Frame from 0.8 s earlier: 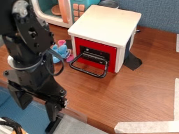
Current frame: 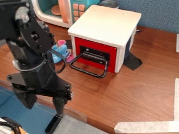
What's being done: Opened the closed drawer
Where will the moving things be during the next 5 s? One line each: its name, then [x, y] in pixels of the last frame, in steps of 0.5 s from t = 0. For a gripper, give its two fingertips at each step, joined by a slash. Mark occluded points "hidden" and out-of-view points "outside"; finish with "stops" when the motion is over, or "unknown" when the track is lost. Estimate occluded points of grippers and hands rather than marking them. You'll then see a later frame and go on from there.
red-fronted drawer with black handle: [99, 48] [99, 48] [99, 48] [99, 48] [99, 48] [99, 48] [99, 48] [98, 50] [92, 60] [88, 67] [86, 71]
black robot gripper: [30, 109]/[60, 115] [42, 95]/[69, 91] [56, 85]/[80, 74] [70, 82]/[90, 68] [74, 77]/[91, 62] [73, 78]/[88, 63] [76, 80]/[84, 70] [77, 81]/[81, 75] [66, 92]/[71, 85] [60, 99]/[65, 92] [57, 104]/[62, 97]

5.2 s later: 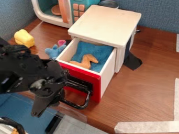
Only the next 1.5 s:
black robot gripper: [56, 106]/[61, 99] [57, 114]/[66, 101] [51, 110]/[70, 92] [45, 97]/[70, 80]

